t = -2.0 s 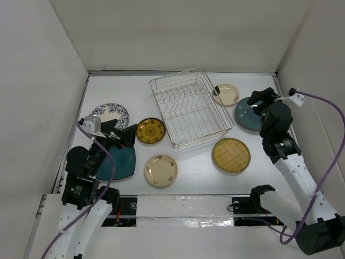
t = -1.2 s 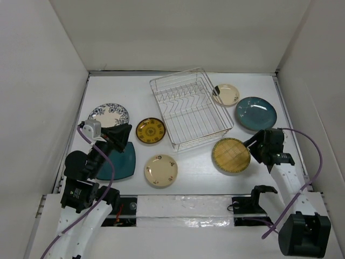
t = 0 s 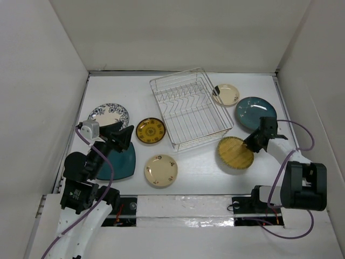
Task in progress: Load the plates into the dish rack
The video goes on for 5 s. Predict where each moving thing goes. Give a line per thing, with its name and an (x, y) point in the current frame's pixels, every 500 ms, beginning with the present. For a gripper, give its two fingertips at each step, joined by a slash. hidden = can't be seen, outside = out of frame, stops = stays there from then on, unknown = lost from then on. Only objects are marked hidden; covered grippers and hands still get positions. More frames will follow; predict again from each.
woven bamboo plate: (236, 153) (236, 154) (246, 150) (246, 150) (248, 149) (245, 151) (242, 149) (238, 144) (248, 131) (228, 81) (212, 65)
robot's right gripper: (244, 143)/(246, 146) (233, 144)/(235, 146) (245, 143)/(248, 145) (264, 140)/(270, 150) (261, 149)/(269, 161) (254, 145)/(263, 159) (250, 145)/(256, 157) (251, 151)/(251, 151) (265, 133)/(265, 133) (244, 73)/(244, 73) (220, 55)/(220, 55)

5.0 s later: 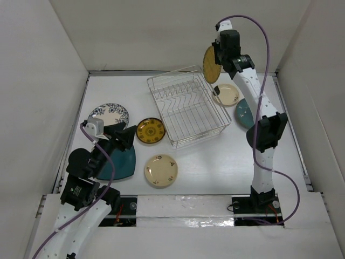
woven bamboo plate: (212, 65) (208, 72) (203, 81) (202, 86) stops
cream plate with dark patch: (226, 94) (226, 94) (226, 94) (226, 94) (226, 94) (226, 94) (225, 94) (224, 91) (232, 34) (193, 68) hidden
robot's right gripper: (221, 55)/(221, 55) (214, 61)/(214, 61) (208, 72)/(208, 72) (211, 73)/(216, 72) (244, 71)/(247, 72) (235, 89)/(240, 92) (234, 92)/(235, 93) (236, 89)/(236, 89) (241, 31)/(241, 31) (207, 60)/(207, 60) (205, 75)/(205, 75)

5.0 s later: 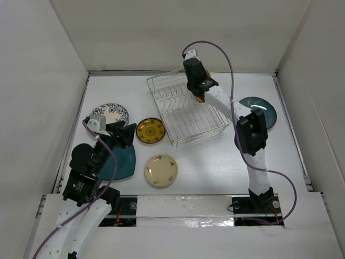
cream plate with small flowers: (161, 170) (161, 170) (161, 170) (160, 171) (160, 171) (165, 165) (182, 92) hidden hidden hidden (189, 89)
robot's right gripper: (205, 74)/(205, 74) (197, 84)/(207, 80) (185, 116)/(185, 116) (176, 164)/(183, 163) (174, 167)/(174, 167) (180, 157)/(180, 157) (202, 77)/(202, 77) (201, 70)/(201, 70) (200, 76)/(200, 76) (192, 86)/(197, 85) (250, 85)/(250, 85)

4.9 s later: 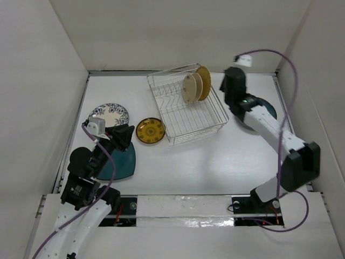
round teal plate: (256, 114) (256, 114) (256, 113) (236, 84) (217, 56) (192, 62) hidden (184, 84) stops
robot's left gripper: (128, 124)/(133, 125) (127, 125)/(132, 126) (127, 125)/(132, 126) (127, 125)/(133, 126) (128, 124)/(133, 126) (127, 124)/(133, 126) (127, 124)/(133, 126) (127, 123)/(130, 124) (126, 122)/(127, 122) (118, 124)/(119, 124) (117, 125)/(119, 125)
robot's right gripper: (229, 80)/(229, 80) (266, 126)/(270, 136) (260, 124)/(261, 128) (262, 123)/(262, 123) (244, 67)/(244, 67) (202, 63)/(202, 63) (190, 76)/(190, 76) (185, 85)/(195, 83) (170, 94)/(170, 94) (137, 156)/(140, 155) (133, 168)/(141, 170)

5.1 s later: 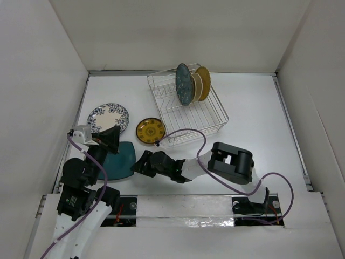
square teal plate: (116, 161) (114, 161) (121, 165) (136, 134) (158, 104) (179, 80) (180, 77) (183, 77) (180, 84) stops
robot's left gripper: (118, 125)/(119, 125) (113, 128)/(115, 128) (115, 128)/(117, 129) (113, 128)/(116, 128) (116, 126)/(120, 127) (118, 125)/(123, 126) (119, 125)/(123, 126) (119, 125)/(123, 126) (119, 124)/(123, 125) (122, 124)/(126, 123) (132, 123)/(133, 123)
robot's right gripper: (131, 168)/(137, 171) (125, 171)/(126, 172) (133, 173)/(133, 173) (151, 144)/(151, 144) (184, 73)/(184, 73) (192, 82)/(192, 82) (192, 81)/(192, 81) (193, 81)/(193, 81) (190, 87)/(190, 87) (182, 86)/(190, 84) (194, 88)/(194, 88)

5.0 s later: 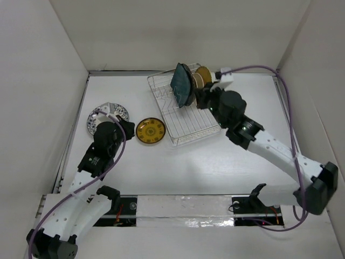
yellow patterned plate with brown rim: (150, 131) (150, 131) (153, 130) (152, 129) (144, 129) (138, 127) (141, 124) (148, 108) (160, 74) hidden hidden
robot's left gripper: (132, 123)/(133, 123) (134, 134)/(142, 130) (139, 135)/(145, 131) (139, 134)/(140, 133) (128, 137)/(130, 136) (120, 132)/(122, 131) (123, 130)/(125, 130) (118, 126)/(132, 122) (111, 125)/(126, 122) stops
robot's right gripper: (194, 88)/(194, 88) (189, 116)/(190, 116) (189, 123)/(190, 123) (187, 125)/(188, 125) (179, 127)/(181, 126) (155, 130)/(167, 123) (149, 123)/(156, 119) (159, 106)/(159, 106) (179, 66)/(179, 66) (184, 77)/(184, 77) (184, 76)/(184, 76)

